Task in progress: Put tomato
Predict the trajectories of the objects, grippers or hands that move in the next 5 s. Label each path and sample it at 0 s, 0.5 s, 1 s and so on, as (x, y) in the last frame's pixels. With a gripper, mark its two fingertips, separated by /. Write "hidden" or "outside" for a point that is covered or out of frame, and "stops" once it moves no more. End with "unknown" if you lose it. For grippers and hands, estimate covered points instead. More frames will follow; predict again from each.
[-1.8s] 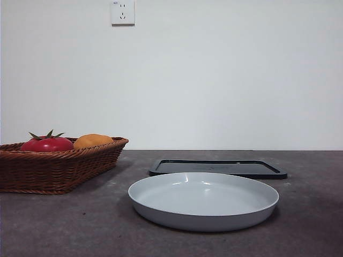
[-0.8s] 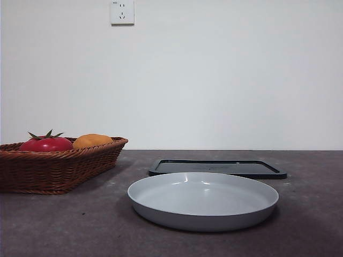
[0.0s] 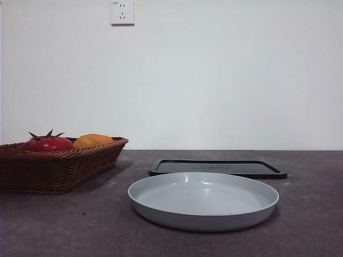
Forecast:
red tomato: (47, 160) (47, 160) (47, 160) (47, 160) (47, 160) (47, 160) (58, 113) (135, 100) (191, 170) (192, 174) (193, 175)
left gripper: outside outside outside (0, 48)/(43, 32) (24, 108)/(69, 97) (25, 148)/(71, 142) (37, 117)/(82, 113) (116, 103)/(161, 96) (173, 167)/(217, 171) (173, 170)/(217, 175) (173, 169)/(217, 175)

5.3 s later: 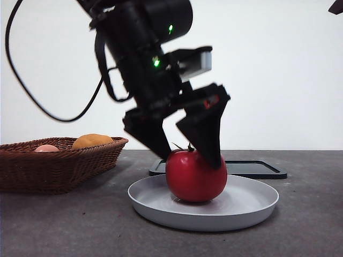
red tomato: (196, 175) (196, 175) (193, 175) (193, 175) (193, 175) (193, 175) (193, 175) (193, 175) (193, 175) (193, 166) (196, 127)
left gripper: (171, 165)/(219, 169) (120, 68)/(163, 54) outside outside outside outside outside outside outside outside outside
right gripper: (305, 0)/(329, 11) (306, 0)/(329, 11) (307, 0)/(330, 13) (301, 0)/(324, 15) (267, 11)/(294, 38) (204, 61)/(240, 92) (171, 121)/(213, 135) (166, 149)/(211, 151) (166, 173)/(213, 169) (169, 168)/(213, 162) (174, 128)/(215, 125)

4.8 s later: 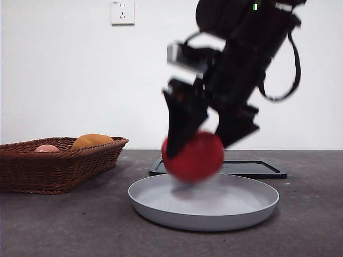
red tomato: (193, 155) (199, 94) (209, 116) (210, 145) (210, 154) stops
right gripper: (170, 157)/(214, 151) (179, 94)/(217, 96) (192, 117)/(225, 115) (193, 147)/(225, 144) (193, 156)/(225, 153) (192, 157)/(226, 154) (192, 149)/(227, 148) (198, 114)/(235, 118) (222, 51)/(262, 65) outside outside

